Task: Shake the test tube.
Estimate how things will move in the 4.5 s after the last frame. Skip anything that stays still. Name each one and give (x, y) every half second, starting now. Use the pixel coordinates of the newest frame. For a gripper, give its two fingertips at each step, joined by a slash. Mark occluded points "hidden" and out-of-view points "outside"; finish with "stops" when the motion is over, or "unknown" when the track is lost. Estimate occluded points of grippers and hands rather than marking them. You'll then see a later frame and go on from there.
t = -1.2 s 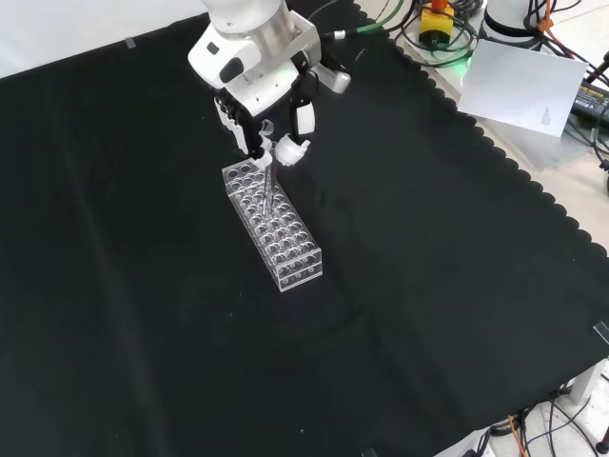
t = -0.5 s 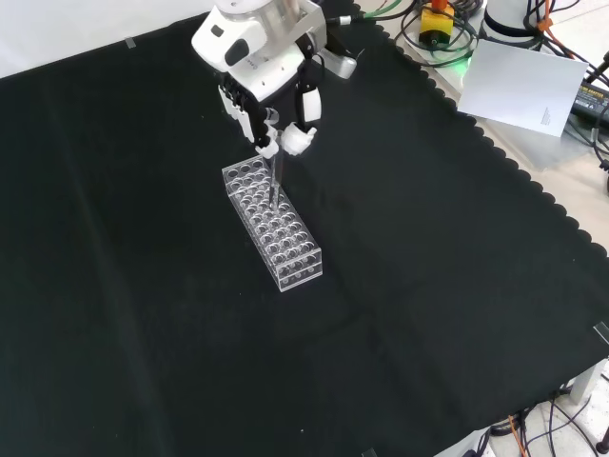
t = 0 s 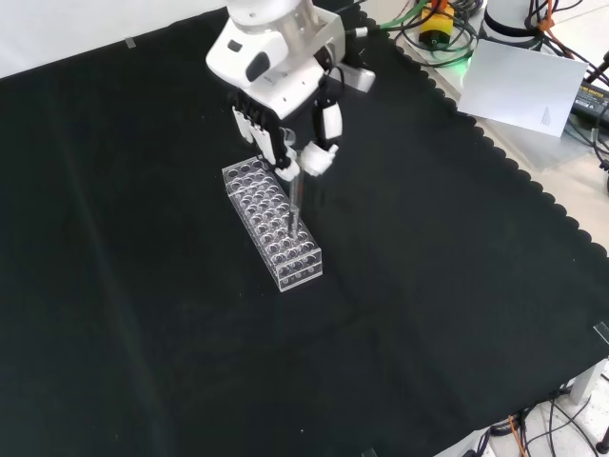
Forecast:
clear test tube: (294, 186) (287, 174) (266, 141) (244, 107) (222, 73) (243, 111) (264, 149) (251, 128) (233, 100) (231, 98)
robot gripper: (292, 173)/(308, 165) (285, 164)/(302, 155) (261, 128)/(279, 123) (238, 93)/(257, 90) (214, 57)/(234, 57) (237, 94)/(257, 92) (260, 132)/(279, 126) (246, 114)/(265, 110) (227, 88)/(246, 85) (226, 87)/(245, 84)

